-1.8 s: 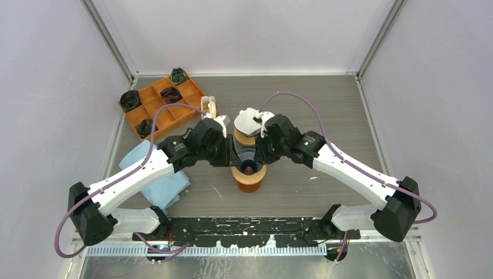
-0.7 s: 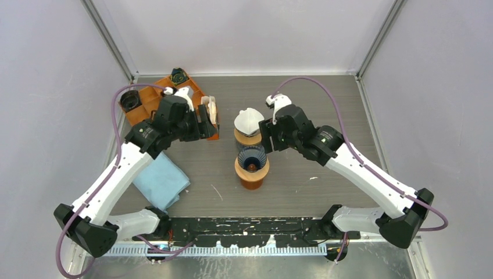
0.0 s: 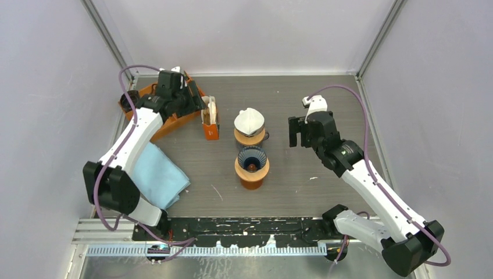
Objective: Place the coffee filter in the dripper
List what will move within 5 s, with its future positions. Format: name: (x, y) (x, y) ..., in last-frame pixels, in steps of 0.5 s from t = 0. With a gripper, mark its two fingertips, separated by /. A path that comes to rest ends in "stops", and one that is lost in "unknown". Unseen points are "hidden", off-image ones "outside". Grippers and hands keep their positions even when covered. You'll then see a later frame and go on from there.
white paper coffee filter: (210, 110) (210, 110) (210, 110) (210, 110) (209, 110) (209, 110) (208, 110) (206, 109) (208, 106) (215, 107) (225, 110)
robot's left gripper: (193, 111)/(205, 106) (200, 98)/(212, 93) (200, 98)/(211, 94) (199, 99)/(208, 95) (200, 100)/(207, 98) (204, 101)/(207, 99) (206, 100)/(207, 100) (202, 94)/(202, 94) (201, 92)/(202, 92) (211, 94)/(212, 94) (225, 103)/(225, 103)
robot's right gripper: (292, 134)/(316, 130) (296, 132)/(321, 130) (297, 132)/(322, 130) (296, 132)/(322, 129) (296, 132)/(321, 129) (296, 132)/(321, 129) (296, 132)/(321, 129) (295, 132)/(320, 129) (287, 131)/(311, 126) (258, 131)/(280, 119) (239, 136)/(259, 119)

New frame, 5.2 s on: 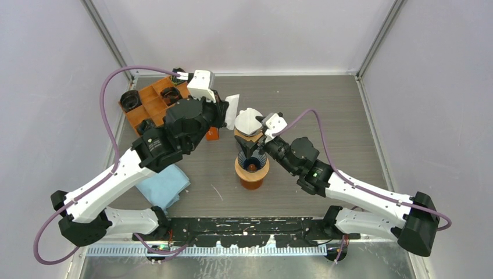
white paper coffee filter: (230, 112) (235, 112) (236, 112) (237, 111) (237, 111) (240, 112) (245, 113) (250, 114) (250, 116) (248, 112) (249, 106)
robot's left gripper: (227, 102)/(228, 102) (232, 103)/(233, 103) (233, 104)/(234, 104) (233, 103)/(234, 103) (234, 103)/(234, 103) (234, 103)/(234, 103) (238, 105)/(238, 105) (240, 106)/(241, 106) (242, 108)/(243, 108) (232, 105)/(240, 106) (218, 113)/(239, 115)
robot's right gripper: (236, 135)/(255, 117) (234, 129)/(255, 112) (236, 126)/(257, 110) (238, 126)/(260, 110) (235, 129)/(256, 113) (238, 126)/(260, 111) (242, 120)/(264, 107) (247, 113)/(266, 103) (253, 112)/(258, 108) (252, 111)/(252, 111) (256, 106)/(256, 106)

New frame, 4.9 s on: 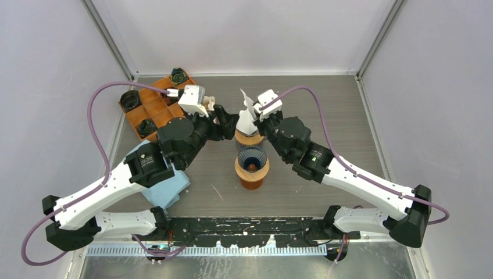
white paper coffee filter: (249, 106) (250, 108) (251, 113) (253, 120) (250, 124) (249, 133) (249, 142) (251, 150) (252, 155) stops
robot's left gripper: (218, 112)/(238, 114) (231, 114)/(253, 116) (232, 117)/(254, 118) (227, 119)/(248, 121) (224, 122)/(242, 123) (232, 133)/(239, 134) (236, 145)/(239, 145) (238, 153)/(240, 153) (239, 157)/(241, 157) stops
robot's right gripper: (255, 106)/(255, 106) (258, 114)/(258, 114) (257, 114)/(257, 114) (260, 113)/(260, 113) (260, 118)/(260, 118) (258, 127)/(258, 127) (258, 138)/(258, 138) (260, 150)/(260, 150) (260, 155)/(260, 155) (259, 155)/(262, 154) (260, 152)/(264, 151)

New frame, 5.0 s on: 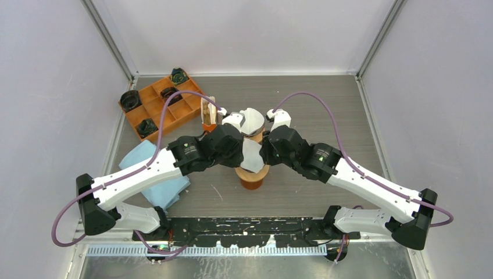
robot's left gripper: (239, 156)/(242, 157) (236, 154)/(242, 156) (230, 153)/(244, 156) (231, 154)/(244, 157) (230, 154)/(244, 157) (230, 157)/(243, 160) (230, 158)/(244, 161) (230, 157)/(245, 161) (228, 154)/(246, 158) (228, 148)/(245, 150) (227, 153)/(244, 155)

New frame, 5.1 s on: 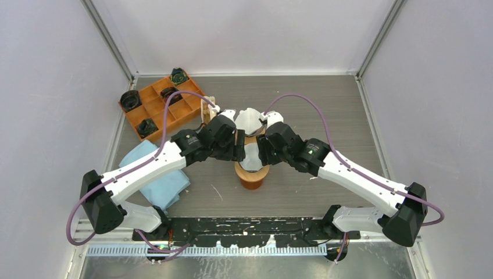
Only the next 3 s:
robot's left gripper: (227, 153)/(244, 155) (227, 153)/(245, 155) (226, 151)/(247, 155) (209, 133)/(232, 135) (167, 127)/(192, 124) (142, 143)/(169, 140) (141, 144)/(168, 140)
robot's right gripper: (260, 156)/(270, 152) (261, 154)/(272, 150) (255, 156)/(273, 149) (260, 140)/(283, 132) (304, 120)/(332, 119) (326, 130)/(355, 134) (328, 129)/(357, 134)

